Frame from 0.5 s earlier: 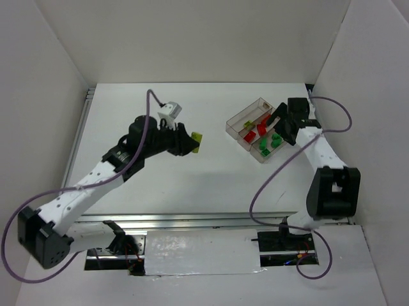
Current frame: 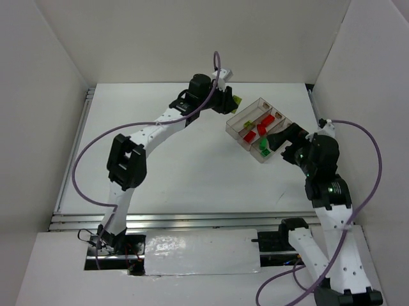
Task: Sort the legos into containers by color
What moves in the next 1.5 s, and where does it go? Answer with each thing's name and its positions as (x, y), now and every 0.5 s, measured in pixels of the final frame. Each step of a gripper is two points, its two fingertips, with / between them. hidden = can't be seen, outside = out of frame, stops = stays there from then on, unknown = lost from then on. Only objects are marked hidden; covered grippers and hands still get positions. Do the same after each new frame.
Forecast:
yellow-green lego brick: (235, 104) (239, 127) stops
robot's left gripper: (231, 103)/(237, 106) (234, 108)/(248, 115) (195, 83)/(217, 87) (116, 142)/(143, 137)
robot's right gripper: (269, 134)/(286, 146) (267, 143)/(284, 152) (264, 145)/(285, 152) (273, 150)/(298, 154)

